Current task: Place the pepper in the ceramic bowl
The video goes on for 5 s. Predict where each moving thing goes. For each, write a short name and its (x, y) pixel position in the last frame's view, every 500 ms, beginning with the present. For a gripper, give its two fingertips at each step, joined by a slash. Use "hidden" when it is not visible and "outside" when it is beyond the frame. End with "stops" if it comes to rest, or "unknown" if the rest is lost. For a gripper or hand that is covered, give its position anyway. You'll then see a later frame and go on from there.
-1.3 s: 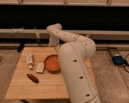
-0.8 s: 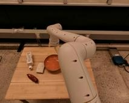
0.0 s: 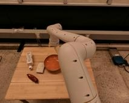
robot's right gripper: (57, 54)/(49, 48) (57, 54)/(49, 48) (57, 54)/(49, 48) (53, 56)/(42, 51) (44, 62)/(31, 61) (37, 67)/(22, 72) (36, 71)/(22, 76) (38, 73)/(24, 78) (38, 75)/(23, 80) (37, 78)/(23, 83) (36, 80)/(25, 84)

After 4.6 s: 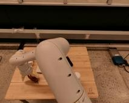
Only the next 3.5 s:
dark red pepper: (33, 78) (31, 79) (31, 79) (33, 71) (38, 62) (45, 58) (49, 62) (53, 65)
robot's right gripper: (37, 79)/(23, 83) (35, 81)/(26, 84) (32, 82)/(30, 82) (32, 75)/(30, 75) (39, 64)/(37, 64) (50, 59)/(44, 57) (56, 62)/(45, 58) (55, 63)/(44, 59)

